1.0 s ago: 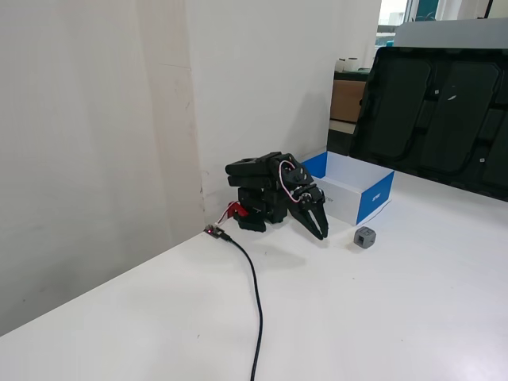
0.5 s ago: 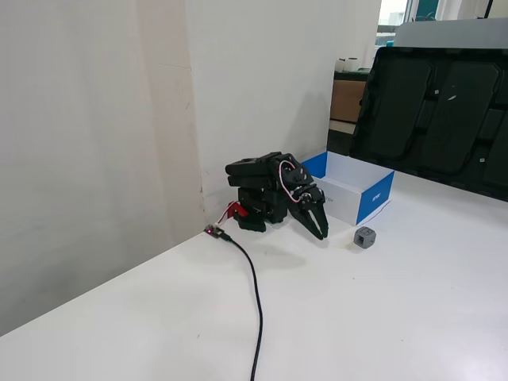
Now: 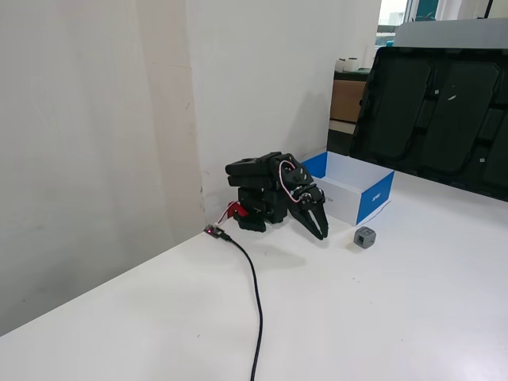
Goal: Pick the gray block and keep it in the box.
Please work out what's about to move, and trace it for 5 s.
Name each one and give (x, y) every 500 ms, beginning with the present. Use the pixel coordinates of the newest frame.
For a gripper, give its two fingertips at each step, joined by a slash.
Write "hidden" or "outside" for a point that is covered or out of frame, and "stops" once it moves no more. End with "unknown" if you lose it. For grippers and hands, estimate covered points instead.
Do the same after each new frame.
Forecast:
black robot gripper: (321, 239)/(326, 237) (321, 239)/(326, 237) (322, 238)/(327, 235) (327, 231)/(332, 228) (332, 220)/(336, 216) (334, 219)/(339, 217) (346, 219)/(351, 218) (353, 224)/(373, 227) (354, 232)/(379, 238) (354, 236)/(376, 242) (356, 232)/(375, 238)

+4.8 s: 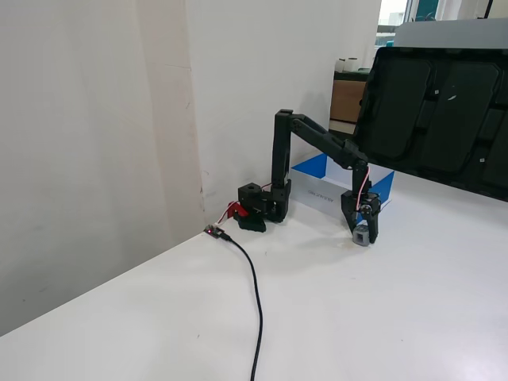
gray block: (361, 235) (367, 225) (367, 186) (357, 162) (351, 184) (338, 186) stops
black robot gripper: (354, 236)/(372, 243) (358, 225)/(379, 232) (360, 191)/(379, 189) (351, 169)/(366, 163) (345, 165)/(363, 154) (353, 171)/(367, 163) (357, 193)/(364, 188) (347, 210)/(351, 206) (334, 225)/(338, 221) (326, 238)/(330, 235) (327, 238)/(330, 235)

